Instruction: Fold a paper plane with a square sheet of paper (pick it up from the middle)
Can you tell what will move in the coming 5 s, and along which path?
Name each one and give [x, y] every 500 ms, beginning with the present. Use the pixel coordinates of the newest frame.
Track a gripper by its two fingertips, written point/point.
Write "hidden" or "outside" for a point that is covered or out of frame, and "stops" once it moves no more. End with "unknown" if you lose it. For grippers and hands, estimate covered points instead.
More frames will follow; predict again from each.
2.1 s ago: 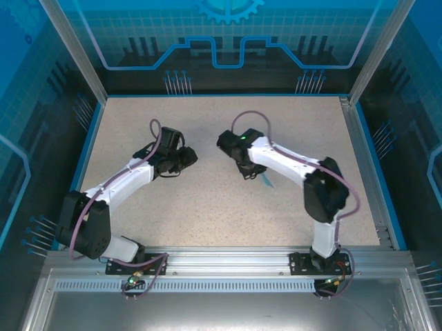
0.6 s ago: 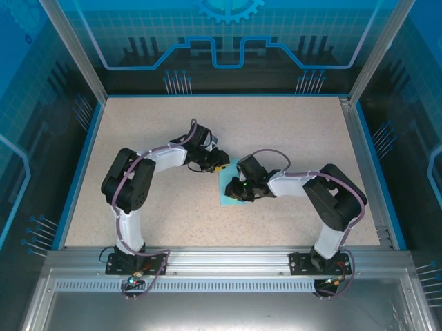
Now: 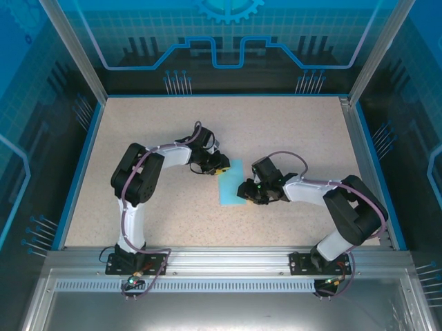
robot's right gripper: [239, 195]/[245, 197] [241, 197]/[247, 199] [236, 195]/[242, 198] [235, 186]/[243, 189] [230, 200]/[239, 203] [223, 203]/[232, 207] [224, 201]/[233, 206] [228, 191]/[238, 196] [230, 183]/[243, 189] [234, 179]/[247, 185] [235, 174]/[247, 181]

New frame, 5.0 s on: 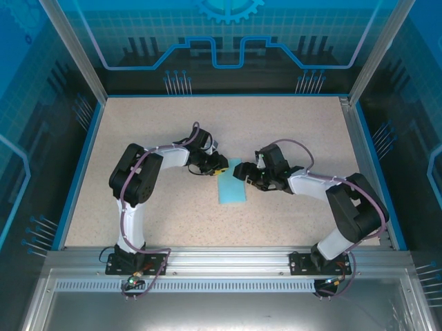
robot's left gripper: [223, 171]/[227, 169] [223, 172]/[227, 169] [222, 173]/[227, 170] [222, 170]/[227, 167] [223, 185]/[225, 184] [221, 189]/[226, 187] [224, 195]/[234, 198] [224, 202]/[234, 212] [224, 198]/[232, 206] [229, 199]/[230, 200] [230, 190]/[230, 190]
robot's right gripper: [235, 174]/[248, 181] [235, 179]/[248, 186] [233, 181]/[240, 185] [235, 185]/[237, 186] [234, 184]/[237, 186] [233, 185]/[236, 187] [234, 187]/[236, 188] [233, 185]/[236, 186] [233, 185]/[236, 186] [234, 183]/[237, 185] [244, 177]/[249, 181]

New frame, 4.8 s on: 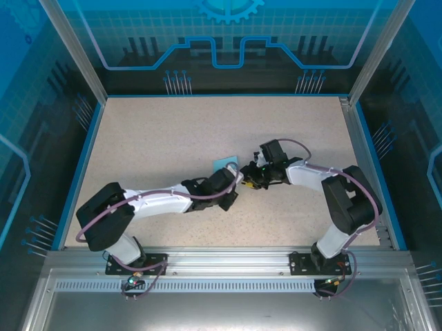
robot's left gripper: [231, 193]/[231, 193] [230, 190]/[230, 190] [230, 193]/[230, 193] [228, 194]/[228, 194] [226, 191]/[226, 191] [222, 189]/[223, 190] [220, 190]/[221, 190] stops
robot's right gripper: [238, 179]/[243, 182] [245, 178]/[249, 180] [235, 168]/[236, 169] [230, 172]/[231, 173] stops

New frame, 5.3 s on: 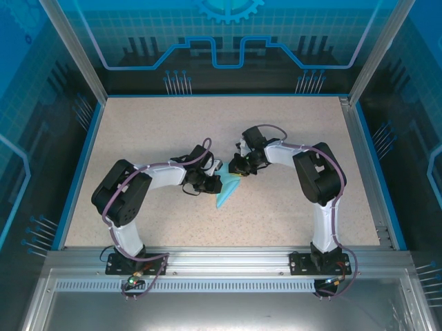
robot's right gripper: [230, 173]/[232, 174] [230, 173]/[232, 174] [232, 174]/[235, 175] [237, 180]/[237, 180] [216, 199]/[216, 199] [216, 202]/[216, 202] [216, 204]/[216, 204] [218, 206]/[218, 206] [217, 205]/[217, 205] [217, 206]/[217, 206] [220, 200]/[220, 200]

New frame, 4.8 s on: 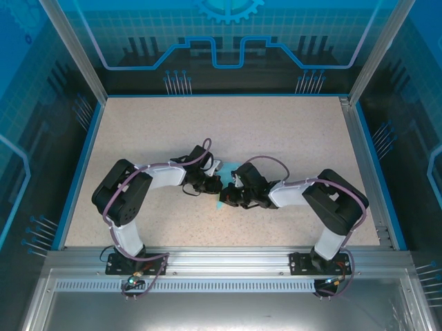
robot's right gripper: [219, 199]/[219, 199] [221, 200]/[221, 200] [223, 195]/[223, 195] [225, 196]/[225, 196] [229, 191]/[229, 191] [230, 192]/[230, 192] [232, 185]/[232, 185] [234, 187]/[234, 187] [236, 183]/[236, 183] [239, 180]/[239, 180] [239, 180]/[239, 180]

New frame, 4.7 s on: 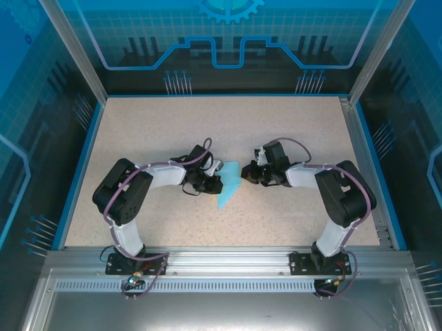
robot's left gripper: [220, 191]/[221, 192] [220, 191]/[221, 192] [220, 191]/[221, 192] [219, 191]/[222, 191] [218, 182]/[222, 182] [225, 198]/[226, 197] [226, 197]/[226, 197] [226, 197]/[226, 197] [225, 197]/[226, 197] [224, 198]/[225, 197] [225, 202]/[227, 202]
robot's right gripper: [241, 176]/[241, 176] [239, 181]/[239, 181] [237, 178]/[237, 178] [236, 185]/[236, 185] [237, 186]/[237, 186] [235, 184]/[235, 184] [234, 189]/[234, 189] [242, 181]/[242, 181] [233, 184]/[233, 184] [232, 188]/[232, 188] [232, 188]/[232, 188]

